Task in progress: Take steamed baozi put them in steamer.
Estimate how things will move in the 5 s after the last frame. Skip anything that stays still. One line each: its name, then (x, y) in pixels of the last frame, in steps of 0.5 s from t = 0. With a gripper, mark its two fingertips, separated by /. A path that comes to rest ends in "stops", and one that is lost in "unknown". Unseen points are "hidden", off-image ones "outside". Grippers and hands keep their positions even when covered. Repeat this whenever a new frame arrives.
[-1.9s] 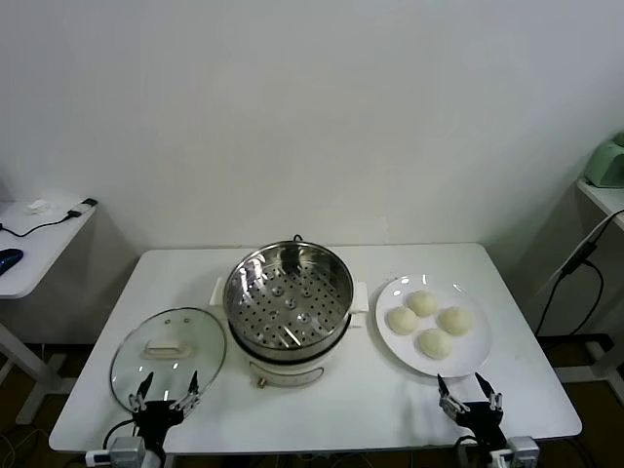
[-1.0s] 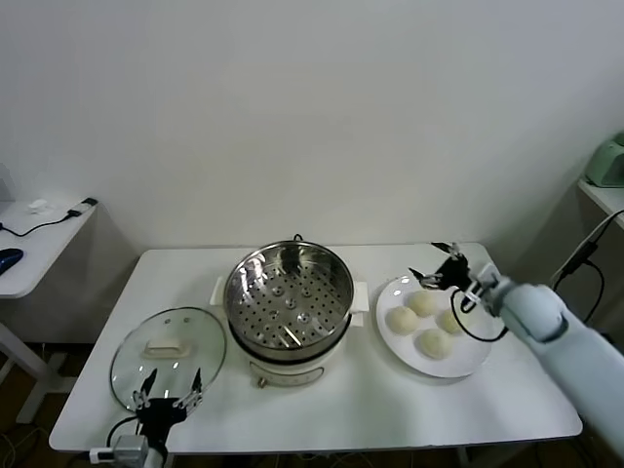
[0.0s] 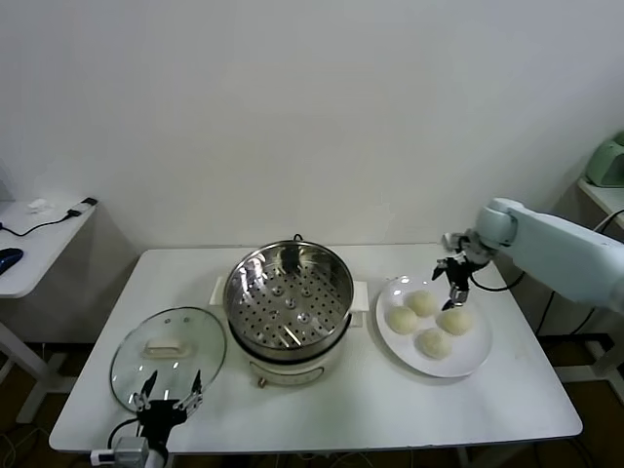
white baozi: (421, 303) (421, 303) (421, 303) (409, 280) (351, 235) (297, 265) (293, 270) (290, 277) stops
robot's left gripper: (154, 371)/(197, 370) (157, 373)/(199, 373) (158, 375)/(200, 375) (159, 376)/(202, 375) (167, 374)/(209, 375) stops
robot's right gripper: (436, 283)/(445, 313) (426, 287)/(433, 315) (424, 291)/(429, 312) (415, 257)/(422, 277) (324, 229)/(343, 249) (286, 261)/(312, 269) (284, 268)/(309, 274) (277, 269)/(310, 277) (304, 236)/(338, 252) (412, 259)/(433, 291) (422, 297)/(432, 331)

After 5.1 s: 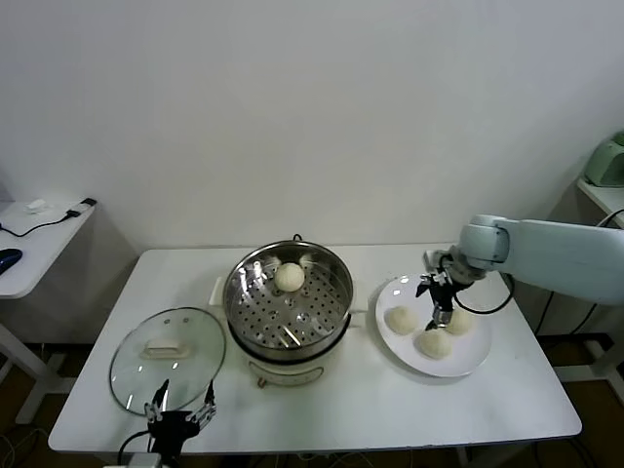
white baozi: (402, 320) (402, 320) (401, 319) (404, 298) (349, 252) (278, 281) (259, 296) (255, 300) stops
robot's left gripper: (166, 380)/(209, 379) (166, 381)/(209, 381) (166, 380)/(208, 380) (168, 376)/(211, 376) (172, 372)/(215, 373) (170, 371)/(214, 372) (171, 370)/(215, 371) (172, 368)/(215, 369) (172, 366)/(215, 366) (171, 368)/(214, 368) (169, 373)/(212, 373)
robot's right gripper: (420, 299)/(428, 332) (410, 304)/(414, 334) (404, 307)/(407, 333) (405, 282)/(410, 304) (336, 235)/(340, 261) (269, 268)/(273, 296) (261, 284)/(265, 310) (257, 280)/(263, 314) (346, 253)/(358, 286) (444, 295)/(456, 330) (445, 322)/(455, 357)

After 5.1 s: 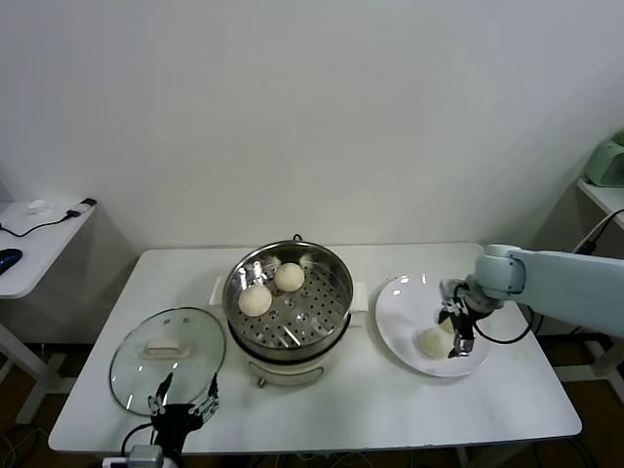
white baozi: (435, 343) (434, 343) (428, 326) (391, 272) (308, 293) (283, 329) stops
robot's right gripper: (444, 324)/(453, 359) (437, 328)/(445, 360) (434, 321)/(441, 347) (384, 246)/(399, 272) (298, 289)/(328, 303) (273, 324)/(304, 330) (268, 327)/(309, 332) (340, 251)/(374, 271) (450, 261)/(469, 292) (467, 292)/(478, 324) (459, 306)/(469, 336)

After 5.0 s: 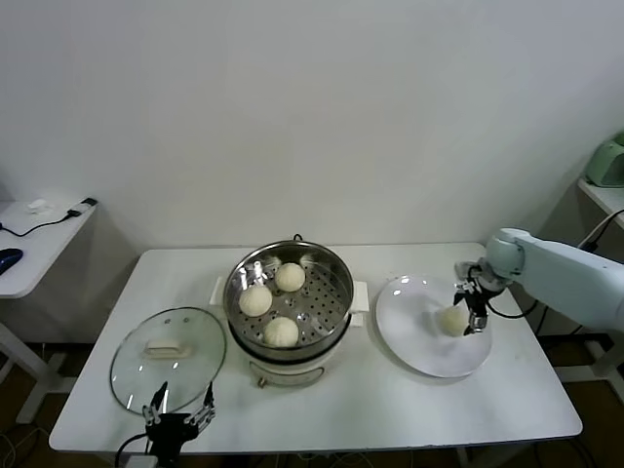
white baozi: (455, 320) (455, 308) (399, 281) (339, 262) (320, 292) (317, 299) stops
robot's left gripper: (165, 382)/(209, 381) (166, 381)/(210, 380) (170, 373)/(214, 374) (170, 366)/(214, 367) (171, 366)/(215, 367) (170, 367)/(214, 368) (168, 367)/(212, 367) (167, 352)/(211, 352) (166, 342)/(211, 342) (160, 339)/(205, 338) (141, 331)/(188, 335)
robot's right gripper: (459, 306)/(469, 336) (459, 305)/(466, 329) (424, 247)/(430, 272) (339, 250)/(344, 278) (325, 279)/(330, 306) (320, 286)/(324, 315) (315, 263)/(320, 297) (368, 181)/(353, 212) (431, 178)/(403, 201) (469, 237)/(434, 246) (469, 321)/(433, 323)

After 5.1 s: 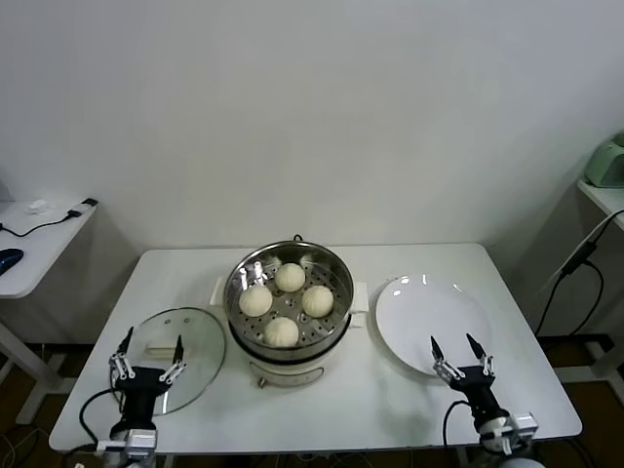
glass lid with white handle: (168, 361) (168, 361) (168, 361) (168, 361) (168, 361) (164, 359) (143, 333) (157, 305) (231, 291) (283, 292) (293, 294)
robot's left gripper: (134, 329)/(181, 335) (136, 329)/(166, 346) (150, 335)/(165, 354) (151, 329)/(163, 349) (154, 328)/(162, 343) (161, 332)/(162, 335) (135, 318)/(137, 319) (125, 269)/(127, 271) (213, 256)/(215, 259) (278, 256)/(279, 258) (288, 257)/(289, 260)
robot's right gripper: (471, 332)/(435, 333) (474, 355)/(436, 355) (470, 358)/(432, 358) (464, 359)/(426, 359) (462, 361)/(424, 361) (458, 362)/(420, 362) (457, 358)/(419, 359) (455, 353)/(417, 355) (457, 355)/(418, 358) (465, 360)/(426, 362) (471, 359)/(431, 360)

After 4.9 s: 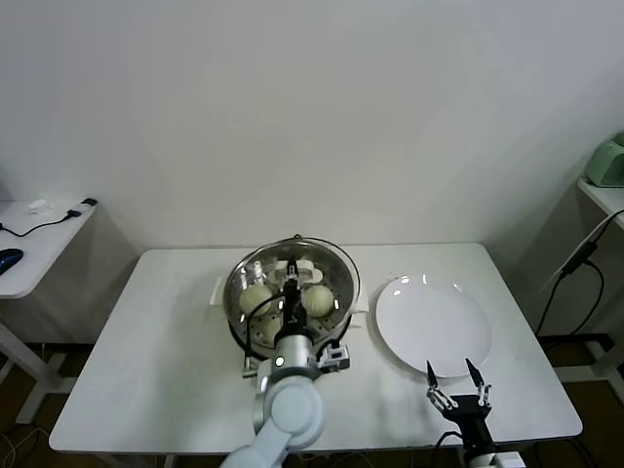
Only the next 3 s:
robot's left gripper: (289, 256)/(289, 259) (284, 261)/(284, 264) (284, 261)/(285, 267) (268, 253)/(280, 276) (200, 260)/(238, 280) (141, 309)/(183, 314) (138, 332)/(178, 332)

